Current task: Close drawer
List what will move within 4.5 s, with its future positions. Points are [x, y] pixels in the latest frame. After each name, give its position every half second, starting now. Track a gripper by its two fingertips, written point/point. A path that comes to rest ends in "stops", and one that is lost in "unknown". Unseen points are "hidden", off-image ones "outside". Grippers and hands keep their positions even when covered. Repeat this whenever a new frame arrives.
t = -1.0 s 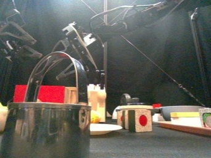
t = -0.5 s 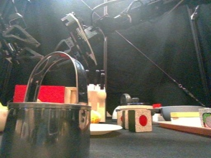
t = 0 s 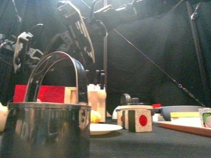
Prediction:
red drawer with wooden knob: [42, 104] [42, 104] [42, 104] [42, 104] [42, 104] [44, 104] [47, 104] [50, 105] [52, 105] [52, 105]
left gripper: [45, 58]/[44, 66] [49, 74]/[44, 80] [50, 77]/[45, 83] [52, 80]/[47, 87] [52, 80]/[48, 88] [52, 80]/[49, 87] [53, 79]/[50, 87] [54, 78]/[52, 86] stops
right gripper: [38, 63]/[43, 70] [37, 80]/[42, 84] [36, 87]/[40, 91] [35, 90]/[39, 93] [34, 93]/[38, 96] [36, 92]/[40, 95] [41, 92]/[45, 95] [47, 92]/[50, 95] [50, 92]/[53, 95] [50, 90]/[54, 93]

